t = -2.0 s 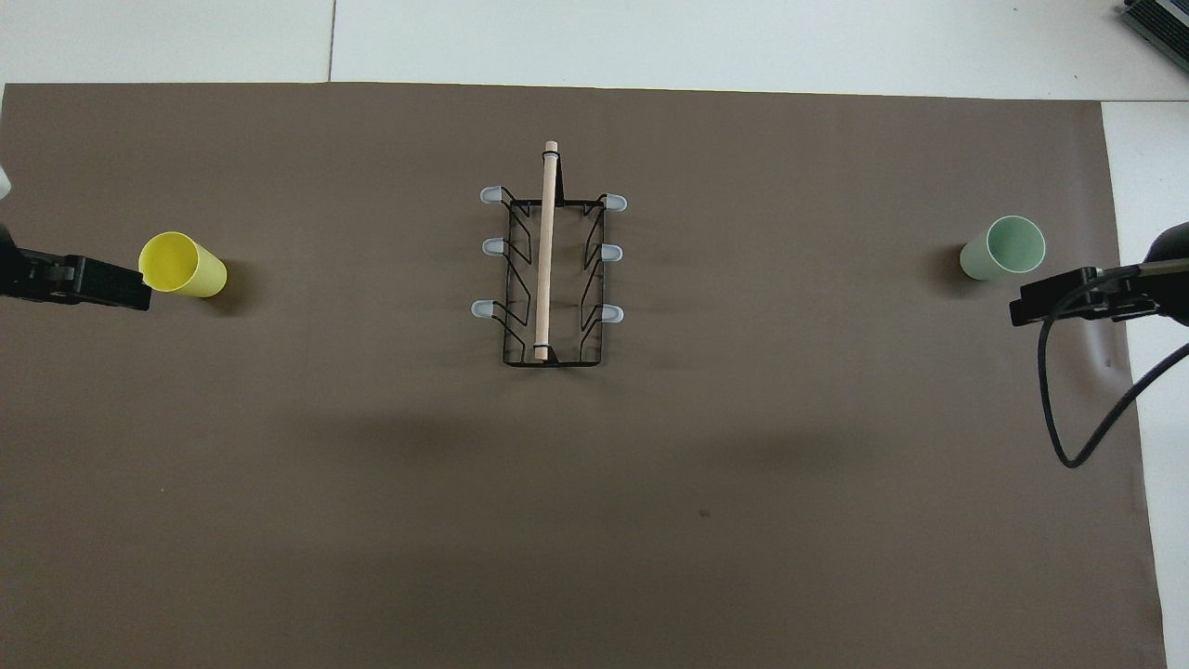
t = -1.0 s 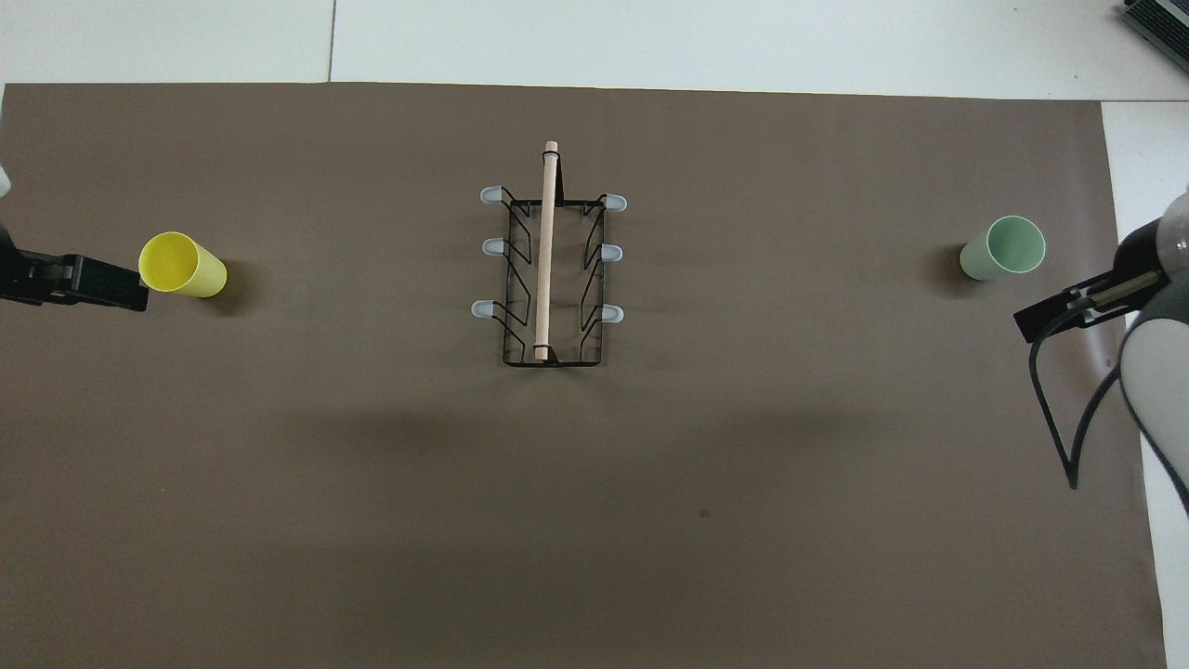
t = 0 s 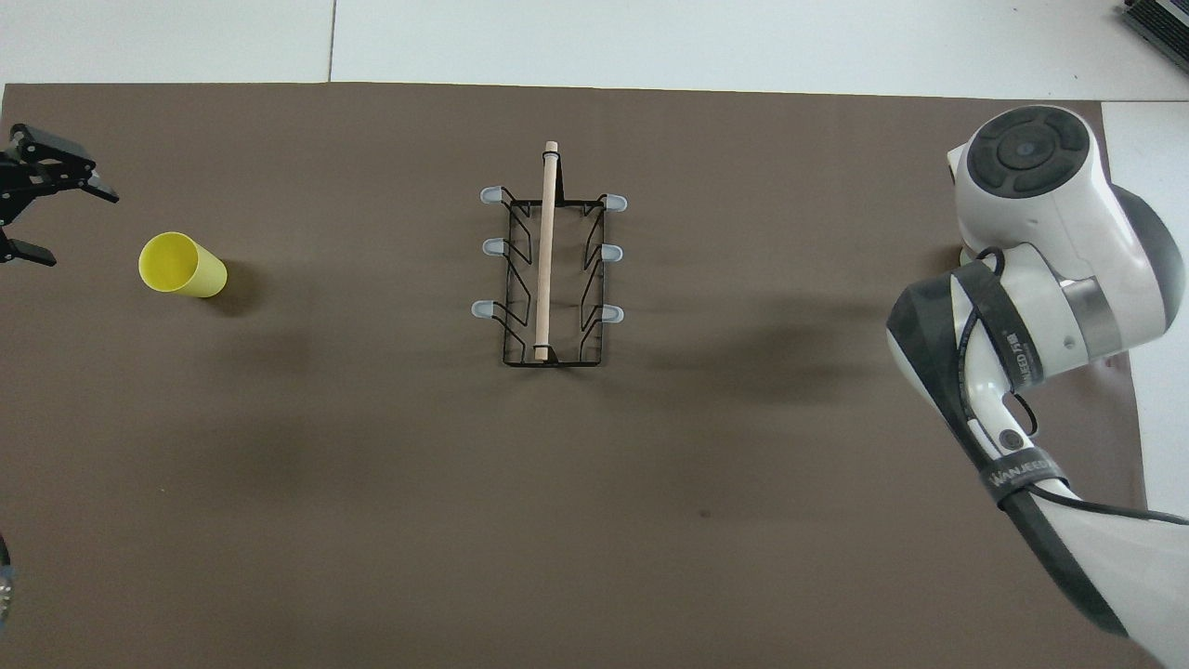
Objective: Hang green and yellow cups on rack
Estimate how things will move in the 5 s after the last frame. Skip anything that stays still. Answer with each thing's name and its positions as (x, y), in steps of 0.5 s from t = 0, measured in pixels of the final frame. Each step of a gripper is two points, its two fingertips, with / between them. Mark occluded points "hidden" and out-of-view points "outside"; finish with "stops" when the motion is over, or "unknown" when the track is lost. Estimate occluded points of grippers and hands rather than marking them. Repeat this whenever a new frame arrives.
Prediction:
yellow cup: (184, 266) (184, 266) (184, 266) (184, 266) (184, 266) (185, 265) (193, 259) (219, 235) (195, 201) (187, 177) (219, 172)
green cup: hidden hidden (1003, 249) (1003, 249) (1003, 249) (1005, 249) (1011, 251) (1015, 253) (1022, 255) stops
robot's left gripper: (106, 198)/(46, 255) (109, 176)/(89, 242) (93, 187)/(94, 251) (129, 232)/(136, 294) (159, 262)/(180, 318) (180, 248)/(205, 305) (193, 238)/(218, 295) (228, 224)/(245, 263) (193, 177)/(208, 222) (174, 141)/(182, 190) (220, 133)/(208, 183)
robot's right gripper: (1036, 239)/(994, 307) (1044, 231)/(1022, 304) (1044, 228)/(1045, 302) (975, 225)/(1001, 288) (961, 229)/(988, 288) (972, 242)/(1001, 298) (977, 246)/(1011, 297) (976, 237)/(1019, 282) (989, 233)/(1034, 275) (996, 235)/(1028, 265) (994, 238)/(1014, 275)

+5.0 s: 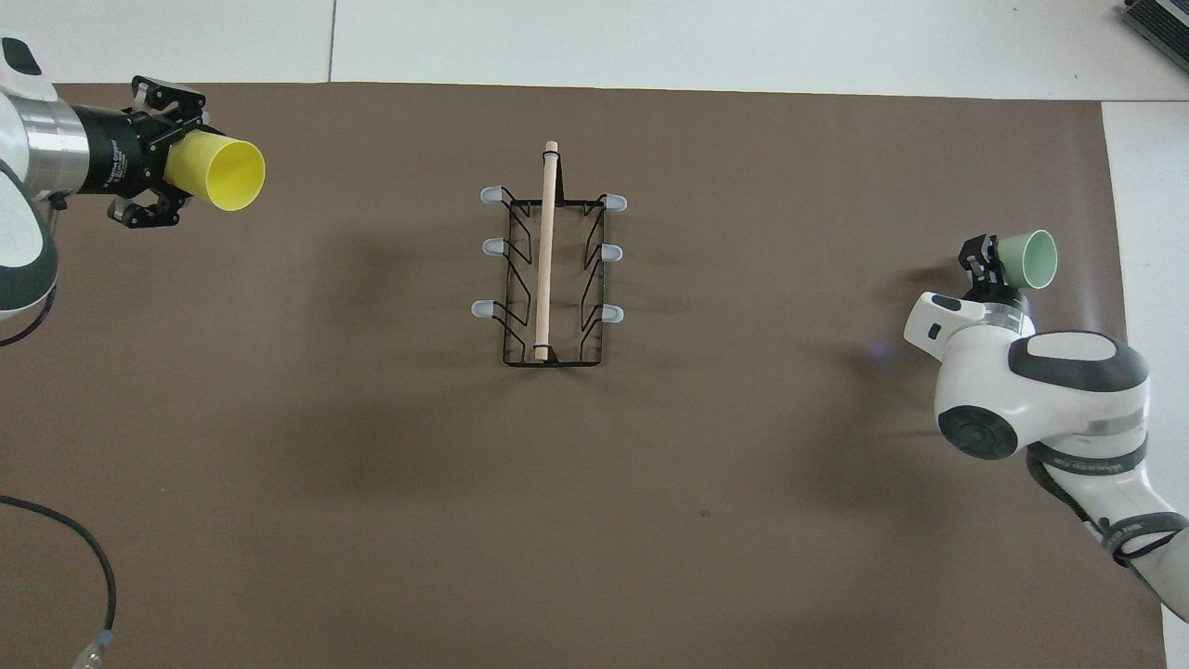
yellow cup: (214, 169) (274, 207) (382, 256) (435, 271) (461, 270) (484, 298) (496, 316) stops
green cup: (1024, 260) (1025, 257) (1056, 219) (1079, 209) (1038, 228) (1008, 254) (975, 274) (904, 255) (715, 263) (627, 283) (606, 301)
robot's left gripper: (216, 132)/(206, 182) (290, 166)/(259, 208) (396, 213)/(356, 241) (464, 235)/(419, 249) (483, 233)/(440, 245) (505, 269)/(462, 278) (499, 278)/(429, 293) (421, 290)/(340, 286) (296, 298)/(211, 286) (202, 282)/(109, 268) (165, 283)/(68, 271)
robot's right gripper: (991, 239)/(1012, 275) (998, 232)/(1014, 271) (1025, 196)/(1046, 235) (1050, 190)/(1065, 240) (1025, 221)/(1018, 273) (996, 241)/(980, 292) (956, 245)/(946, 300) (839, 205)/(821, 262) (701, 218)/(674, 270) (625, 255)/(593, 302) (610, 272)/(582, 316)

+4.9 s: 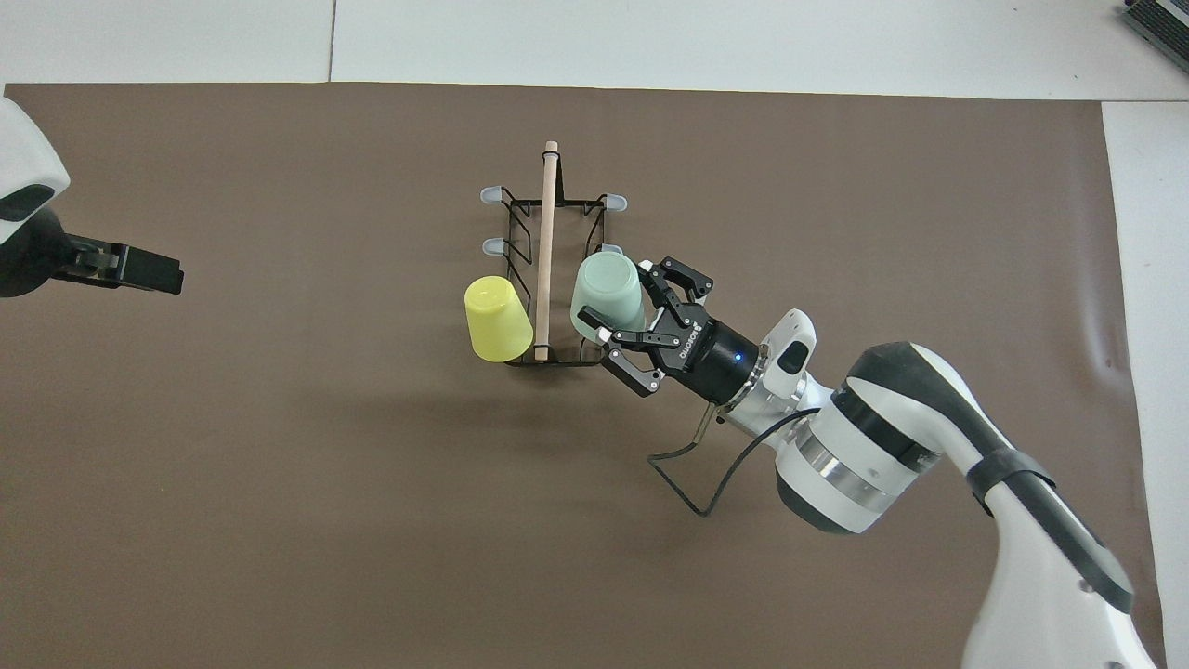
green cup: (607, 297) (601, 316) (595, 327) stops
robot's left gripper: (167, 280)/(70, 268) (166, 294)/(70, 282) (170, 298)/(74, 286) (169, 298)/(73, 286) (168, 298)/(72, 286) (167, 296)/(70, 284) (163, 295)/(67, 283) (159, 291)/(61, 280) (153, 301)/(53, 293) stops
robot's right gripper: (611, 267)/(582, 313) (607, 286)/(579, 329) (602, 299)/(573, 344) (617, 304)/(580, 359) (643, 319)/(607, 370) (725, 313)/(702, 371) (843, 283)/(830, 347) (941, 282)/(939, 349) (1001, 299)/(993, 363) (1003, 308)/(965, 366) (1020, 318)/(952, 358)

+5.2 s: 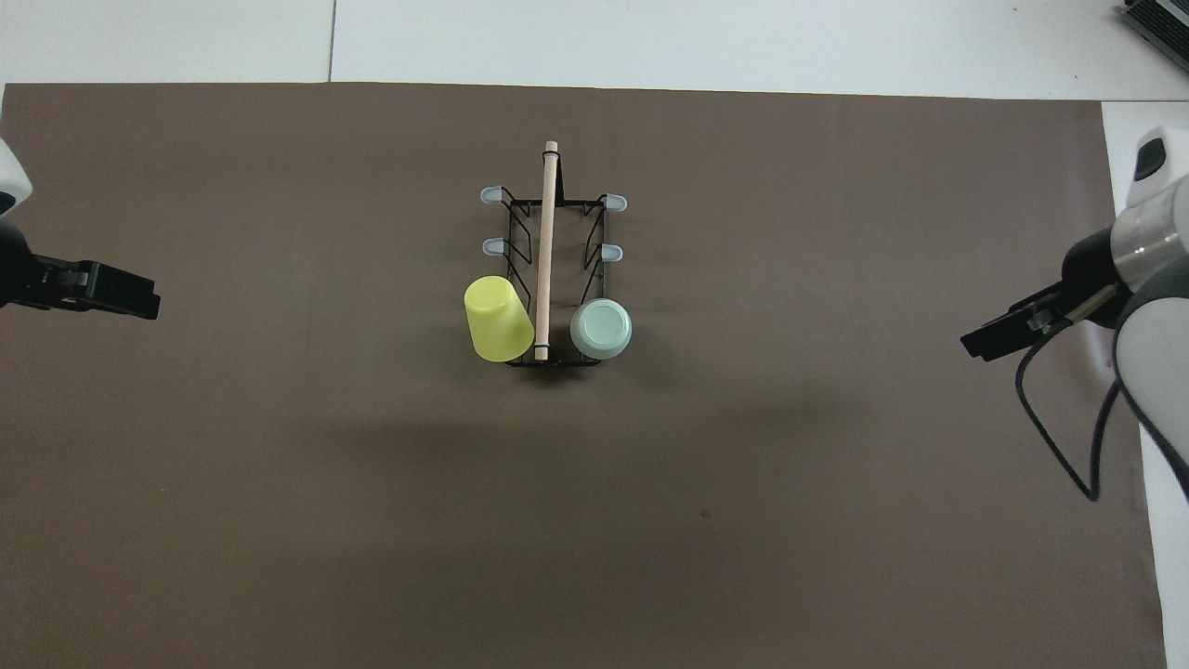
robot's right gripper: (1060, 291)/(986, 331) (1074, 277)/(996, 310) (1070, 279)/(987, 305) (1068, 279)/(984, 305) (1082, 280)/(998, 304) (1081, 279)/(997, 304) (1083, 277)/(997, 302) (1103, 274)/(1015, 297) (1114, 291)/(1026, 312) (1095, 307)/(1009, 331) (1073, 306)/(987, 332)

